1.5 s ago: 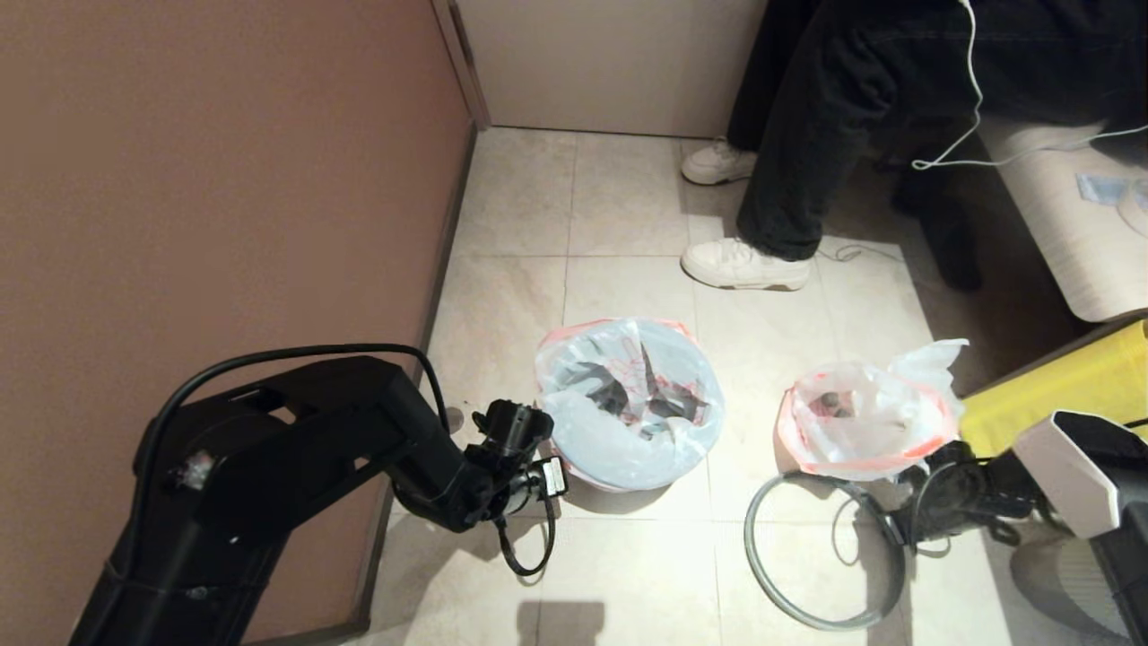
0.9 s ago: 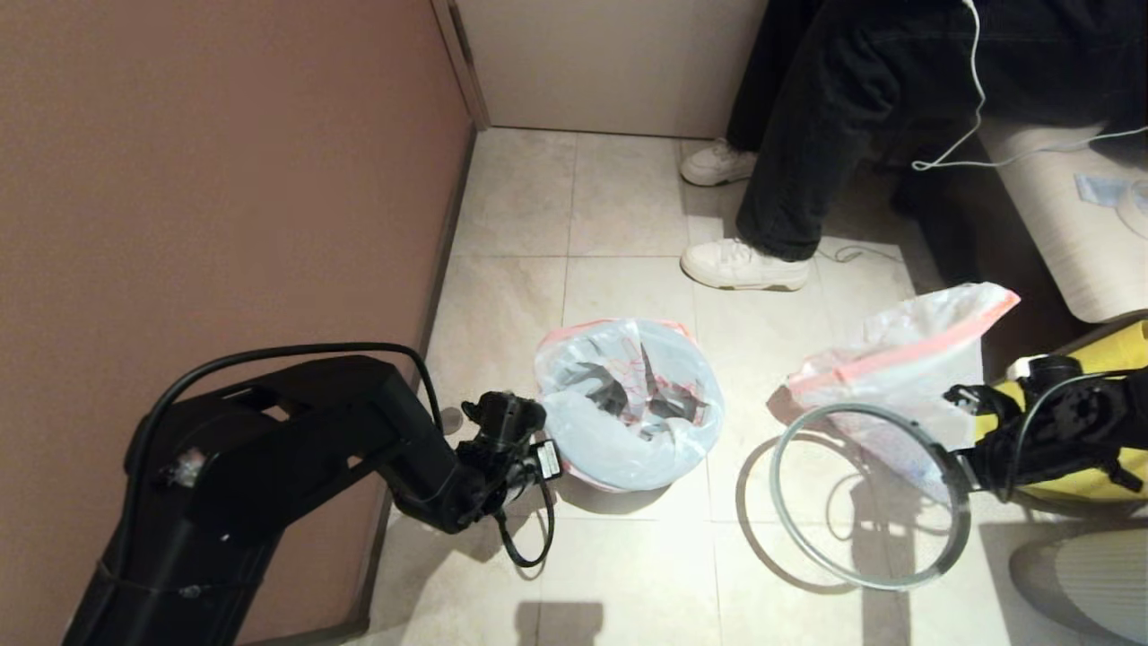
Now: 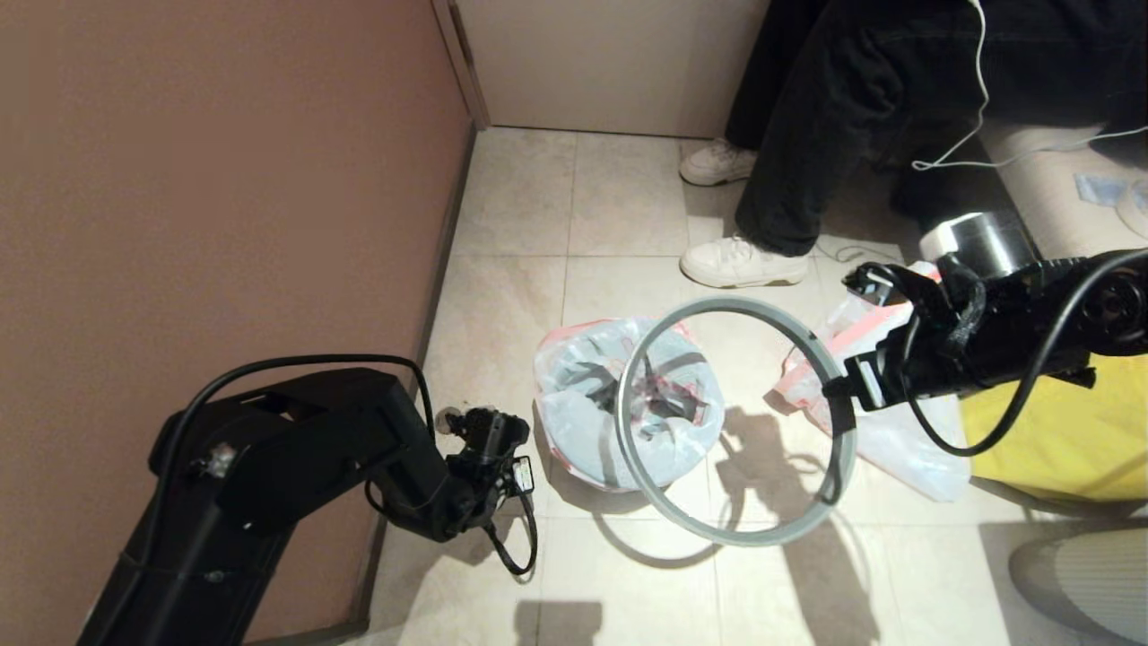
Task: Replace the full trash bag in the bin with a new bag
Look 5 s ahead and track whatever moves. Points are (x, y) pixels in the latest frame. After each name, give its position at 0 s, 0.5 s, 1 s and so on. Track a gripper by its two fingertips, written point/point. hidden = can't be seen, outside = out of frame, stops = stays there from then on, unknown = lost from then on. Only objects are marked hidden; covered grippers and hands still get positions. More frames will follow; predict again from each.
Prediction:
gray bin ring: (735, 422) (696, 424) (656, 427) (625, 424) (627, 401) (633, 392) (628, 397) (618, 406) stops
robot's right gripper: (828, 389)/(834, 387) (743, 357)/(749, 355) (708, 387)/(713, 385) (704, 386)/(710, 384) (704, 353)/(710, 351) (708, 354)/(714, 352) (705, 363)/(710, 362) (705, 365)/(711, 364) (688, 377)/(694, 376) (692, 377)/(698, 376) (697, 367)/(703, 366)

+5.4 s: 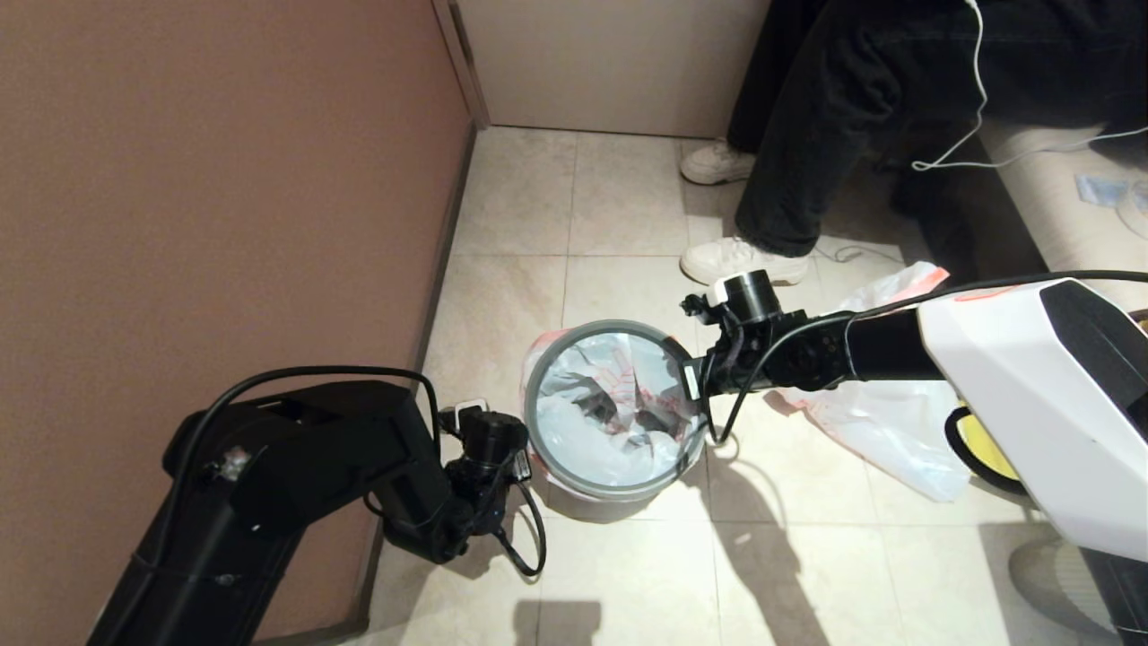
robot's left gripper: (492, 453)/(493, 453) (492, 452)/(493, 452) (492, 451)/(493, 451) (487, 444)/(488, 444) (472, 436)/(473, 436) (474, 417)/(475, 417) (498, 413)/(499, 412) (507, 424)/(508, 424) stops
robot's right gripper: (693, 376)/(699, 374) (689, 380)/(695, 379) (680, 391)/(686, 390) (679, 392)/(685, 391) (672, 392)/(678, 390) (670, 400)/(676, 398) (671, 401)/(677, 400) (673, 400)/(679, 398) (673, 395)/(678, 393) (674, 393)/(679, 391) (674, 384)/(680, 383)

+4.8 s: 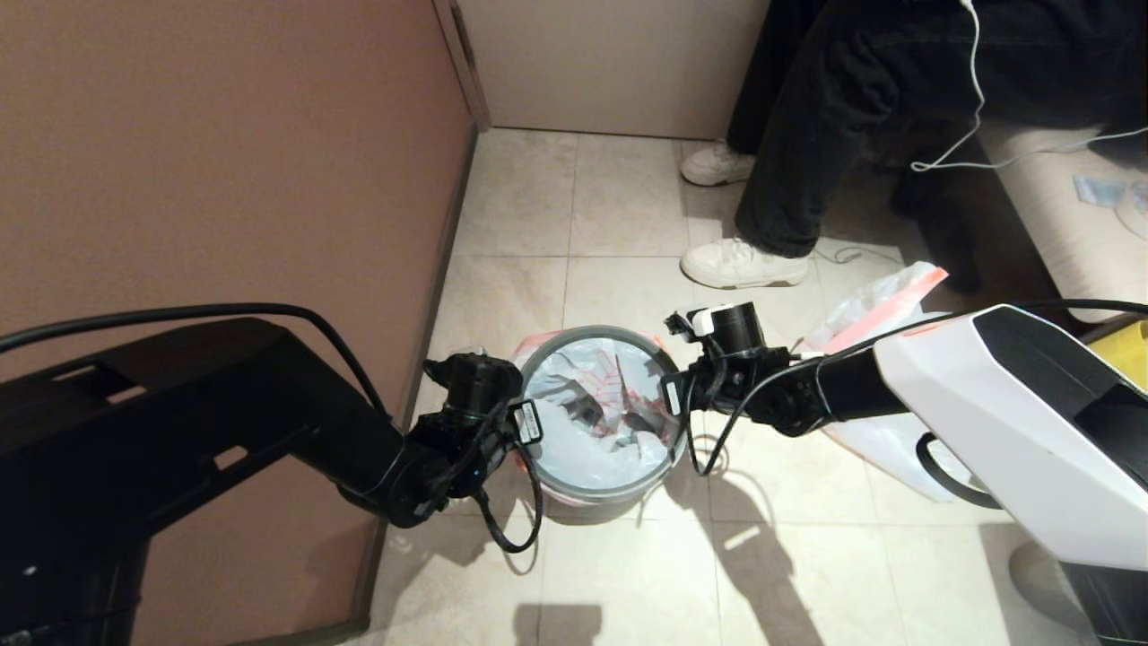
robot's left gripper: (508, 426)/(509, 426) (510, 418)/(511, 418) (510, 414)/(511, 414) (507, 410)/(509, 409) (511, 405)/(512, 405) (512, 405)/(513, 405) (509, 415)/(511, 415) (508, 392)/(509, 392) (504, 332)/(505, 332) (466, 312)/(467, 312) (405, 327)/(406, 327)
robot's right gripper: (675, 388)/(681, 386) (661, 383)/(680, 377) (648, 382)/(694, 369) (664, 356)/(698, 347) (681, 369)/(683, 369) (682, 382)/(683, 381) (686, 385)/(687, 385) (682, 374)/(683, 373) (748, 334)/(750, 333) (916, 283)/(918, 283) (989, 305)/(992, 305)

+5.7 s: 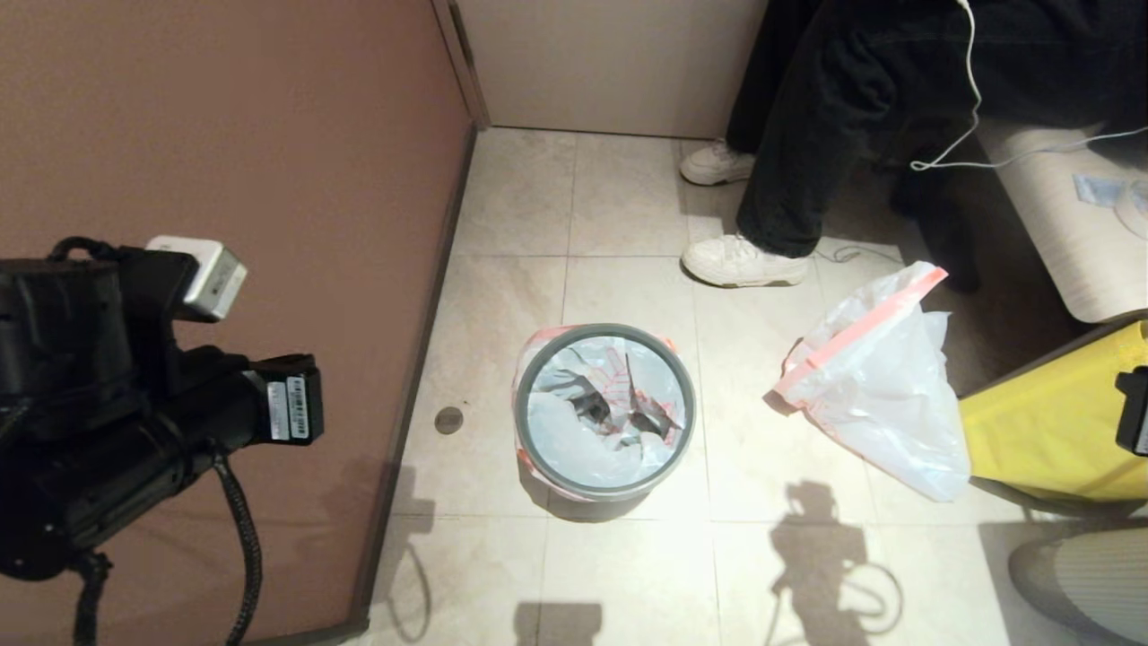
robot's left gripper: (301, 361)/(303, 361) (173, 356)/(176, 356) outside outside outside outside outside outside outside outside outside
robot's right gripper: (1124, 376)/(1127, 376) outside outside outside outside outside outside outside stops

